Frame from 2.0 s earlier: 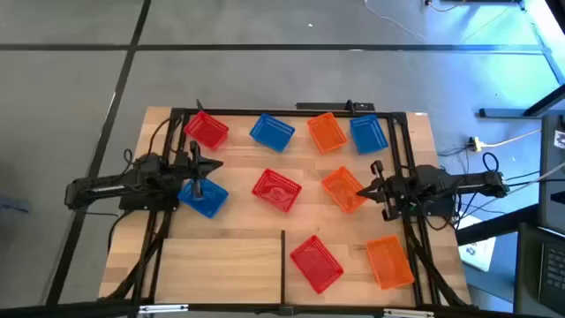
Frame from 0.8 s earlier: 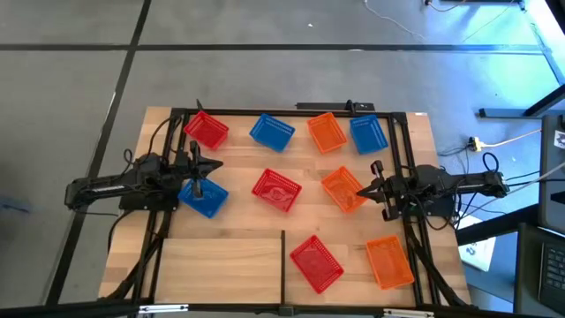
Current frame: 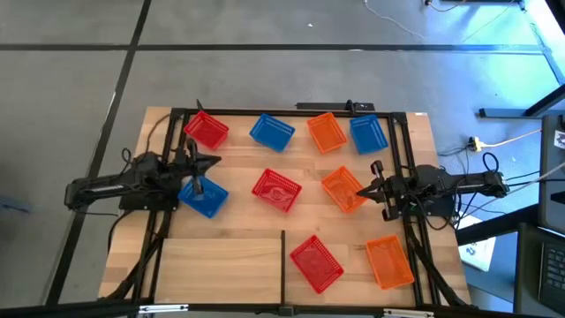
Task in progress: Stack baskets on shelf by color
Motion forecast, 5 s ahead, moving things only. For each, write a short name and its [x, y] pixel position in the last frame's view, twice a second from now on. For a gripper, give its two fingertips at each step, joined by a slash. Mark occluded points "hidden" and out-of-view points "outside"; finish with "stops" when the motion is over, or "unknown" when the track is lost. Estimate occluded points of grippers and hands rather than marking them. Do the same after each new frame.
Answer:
robot's left gripper: [220, 158]/[220, 158] [213, 144]/[213, 144] [215, 152]/[215, 152] [215, 153]/[219, 155] [212, 139]/[217, 140] [221, 137]/[225, 138] [218, 136]/[222, 137] [219, 138]/[223, 139] [222, 129]/[227, 129] [219, 129]/[223, 129] [222, 132]/[226, 134]
robot's right gripper: [356, 194]/[356, 193] [356, 194]/[356, 193] [356, 194]/[356, 193] [356, 193]/[356, 192] [361, 167]/[361, 166] [355, 165]/[355, 164] stops

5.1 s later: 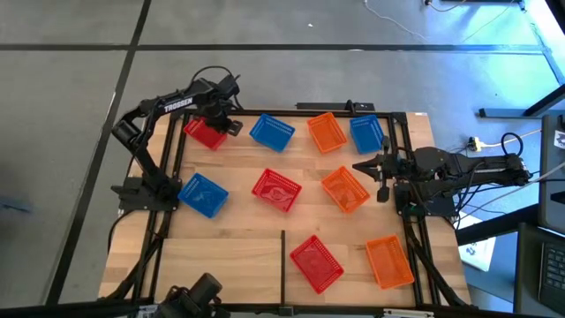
red plastic basket: [206, 130] [206, 130] [205, 129] [212, 133] [231, 141] [227, 195] [188, 243] [181, 265] [177, 270] [174, 273] [173, 275]
robot's left gripper: [221, 131]/[225, 133] [222, 136]/[226, 138] [222, 139]/[223, 139] [221, 130]/[221, 130] [234, 147]/[234, 147] [225, 207]/[225, 207] [185, 260]/[185, 260] [178, 291]/[178, 291] [177, 295]/[177, 295] [174, 298]/[174, 298] [175, 300]/[175, 305]
robot's right gripper: [352, 167]/[352, 166] [352, 167]/[352, 166] [352, 167]/[352, 166] [352, 167]/[352, 166] [352, 170]/[352, 169] [360, 202]/[359, 201] stops

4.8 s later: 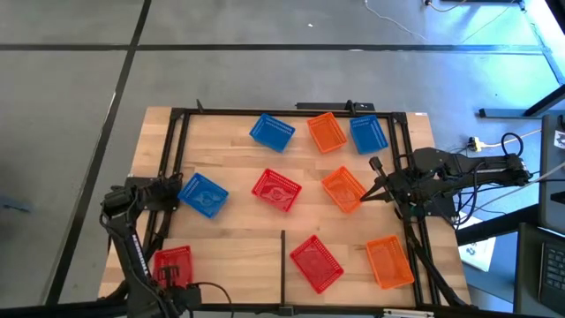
robot's left gripper: [175, 301]/[175, 303] [173, 302]/[174, 307] [192, 282]/[194, 287] [224, 223]/[227, 227] [219, 193]/[223, 194] [206, 191]/[210, 192] [223, 195]/[226, 196] [224, 200]/[227, 201] [224, 201]/[228, 203] [225, 205]/[227, 207] [223, 207]/[223, 207]
robot's right gripper: [359, 201]/[359, 200] [359, 201]/[359, 200] [359, 181]/[358, 180] [347, 157]/[347, 156] [338, 166]/[338, 165] [328, 168]/[328, 166] [329, 172]/[329, 171] [332, 191]/[332, 190] stops

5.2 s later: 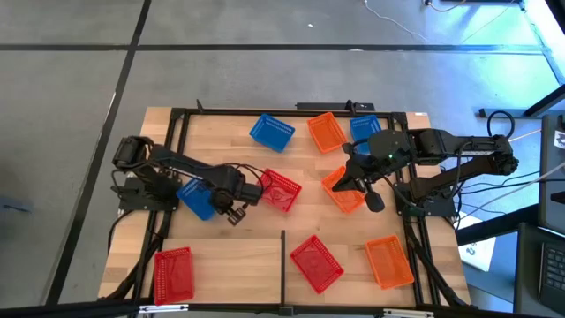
blue plastic basket: [200, 197] [208, 216] [211, 248] [215, 268] [215, 269] stops
robot's left gripper: [217, 209]/[217, 209] [225, 228]/[225, 228] [225, 280]/[225, 280] [220, 296]/[220, 296] [223, 296]/[223, 296] [224, 297]/[224, 299] [230, 297]/[231, 302] [242, 245]/[244, 250] [254, 184]/[256, 188] [236, 141]/[239, 145] [233, 141]/[236, 145]
robot's right gripper: [332, 191]/[332, 190] [339, 205]/[339, 204] [342, 209]/[341, 208] [342, 208]/[341, 207] [341, 207]/[340, 206] [341, 207]/[340, 206] [339, 201]/[338, 200] [339, 178]/[339, 177] [346, 173]/[347, 173] [342, 183]/[344, 181] [330, 194]/[334, 189]

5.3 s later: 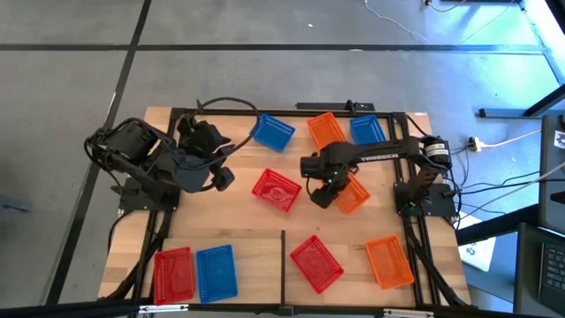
orange plastic basket: [345, 189] [345, 189] [344, 188] [343, 186] [343, 186] [343, 186] [342, 184] [341, 178] [328, 164] [302, 166] [271, 180]
robot's left gripper: [233, 141]/[236, 145] [233, 142]/[236, 147] [233, 142]/[236, 147] [233, 142]/[236, 147] [233, 142]/[236, 147] [233, 142]/[236, 147] [233, 142]/[236, 147] [233, 143]/[236, 148] [234, 150]/[236, 155] [234, 151]/[236, 157] [227, 167]/[228, 172]
robot's right gripper: [333, 198]/[338, 193] [348, 214]/[351, 209] [364, 215]/[362, 209] [359, 211]/[357, 205] [355, 210]/[352, 204] [355, 210]/[352, 204] [346, 210]/[344, 206] [342, 203]/[342, 203] [324, 188]/[324, 188] [303, 175]/[303, 175] [273, 205]/[273, 205]

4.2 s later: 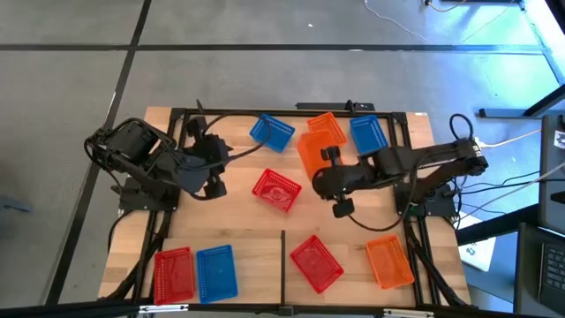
orange plastic basket: [320, 157] [289, 171] [259, 185] [254, 198] [261, 183] [269, 178] [278, 175] stops
robot's left gripper: [234, 150]/[236, 156] [234, 156]/[235, 162] [218, 172]/[218, 178] [202, 179]/[201, 185] [209, 176]/[208, 184] [234, 184]/[231, 192] [256, 186]/[252, 193] [259, 185]/[255, 191] [261, 184]/[257, 190] [259, 185]/[259, 185] [256, 185]/[256, 185]
robot's right gripper: [316, 182]/[316, 182] [292, 181]/[292, 181] [259, 208]/[259, 208] [264, 220]/[264, 220] [266, 210]/[266, 210] [284, 201]/[284, 201] [291, 201]/[291, 201] [292, 206]/[292, 206] [293, 204]/[293, 204] [288, 204]/[287, 204] [288, 205]/[282, 200]

